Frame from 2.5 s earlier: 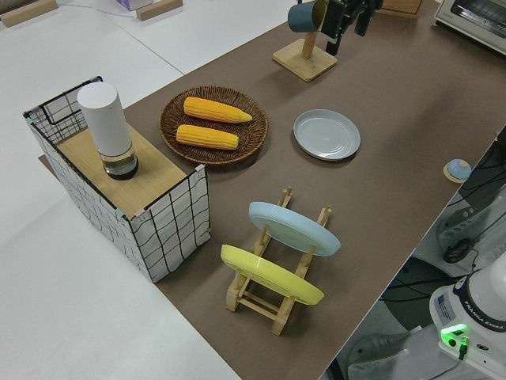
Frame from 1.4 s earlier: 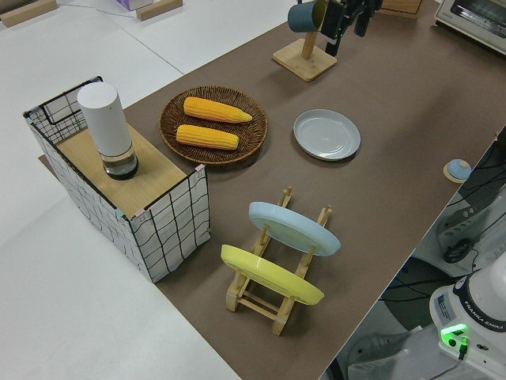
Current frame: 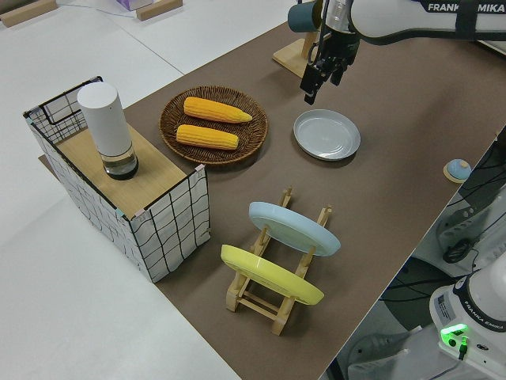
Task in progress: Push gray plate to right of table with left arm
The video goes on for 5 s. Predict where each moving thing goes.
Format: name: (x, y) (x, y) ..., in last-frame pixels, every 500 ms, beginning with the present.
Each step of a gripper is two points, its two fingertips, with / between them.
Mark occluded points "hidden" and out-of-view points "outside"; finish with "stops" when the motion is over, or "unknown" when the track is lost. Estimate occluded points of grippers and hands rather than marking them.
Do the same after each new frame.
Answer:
gray plate: (327, 135) (327, 135) (327, 135) (327, 135) (327, 135) (327, 135) (326, 135) (326, 136) (329, 135) (334, 131) (338, 127)
black robot gripper: (309, 103)/(334, 84) (308, 112)/(332, 93) (306, 121)/(330, 103) (303, 132)/(327, 114) (298, 146)/(322, 128) (296, 158)/(319, 140) (300, 162)/(318, 146) (304, 160)/(311, 153) (310, 156)/(313, 152) (315, 151)/(319, 147) (321, 146)/(324, 142)

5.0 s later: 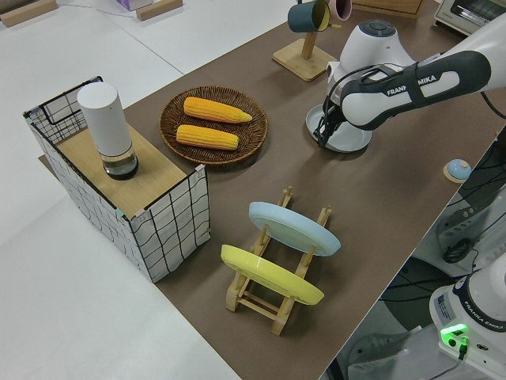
gray plate: (338, 127) (352, 121) (366, 115) (380, 109) (390, 102) (401, 95) (410, 89) (419, 83) (425, 79) stops
black robot gripper: (321, 146)/(324, 142) (336, 139)/(340, 136) (352, 133)/(355, 130) (367, 127)/(370, 123) (379, 121)/(382, 117) (391, 114)/(394, 111) (402, 107)/(404, 104) (411, 101)/(413, 98) (417, 98)/(420, 94) (416, 101)/(424, 90) (414, 104)/(428, 87)

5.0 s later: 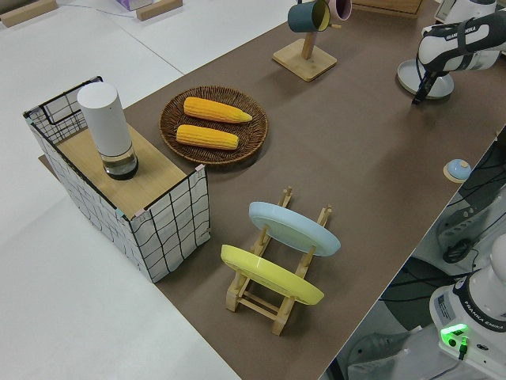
black robot gripper: (414, 104)/(428, 87) (414, 102)/(428, 85) (413, 99)/(427, 82) (405, 92)/(420, 75) (398, 86)/(415, 69) (389, 85)/(408, 67) (378, 86)/(400, 68) (367, 87)/(393, 68) (358, 85)/(386, 65) (352, 79)/(381, 60) (346, 74)/(376, 55)

